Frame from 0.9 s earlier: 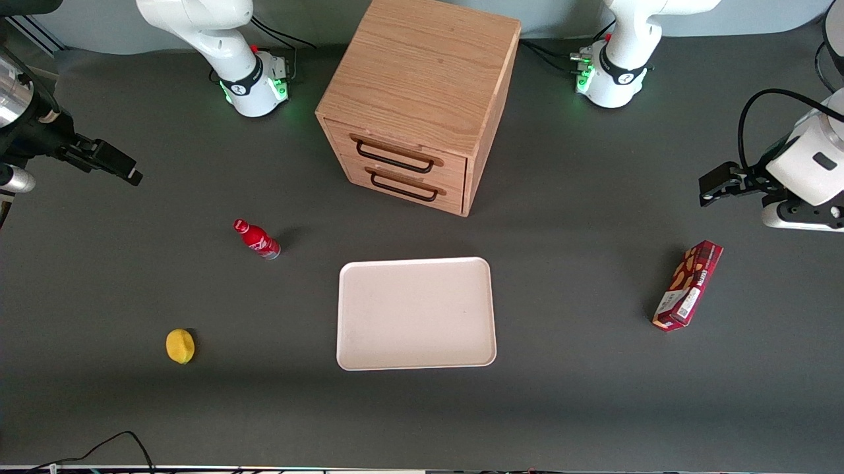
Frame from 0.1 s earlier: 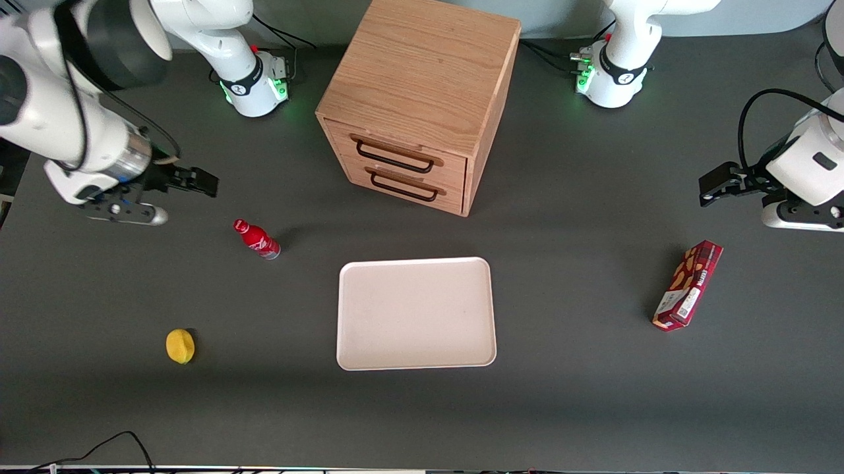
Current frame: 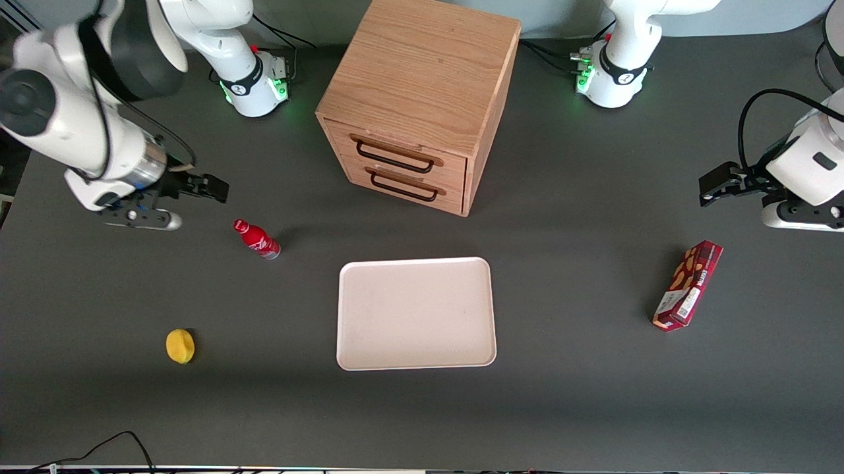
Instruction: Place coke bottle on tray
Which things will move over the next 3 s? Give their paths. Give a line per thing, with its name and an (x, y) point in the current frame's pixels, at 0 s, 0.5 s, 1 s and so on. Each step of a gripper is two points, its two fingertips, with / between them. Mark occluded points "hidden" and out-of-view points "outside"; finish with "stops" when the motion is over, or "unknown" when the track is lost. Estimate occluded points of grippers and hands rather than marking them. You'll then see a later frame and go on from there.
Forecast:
red coke bottle: (259, 241) (259, 241) (260, 241) (236, 231) (247, 253) (314, 311) (346, 338)
gripper: (180, 195)/(223, 199) (222, 224)/(256, 227) (238, 228)/(250, 229) (211, 217)/(224, 218) (188, 221)/(203, 224) (297, 308)/(308, 316) (331, 329)/(341, 337)

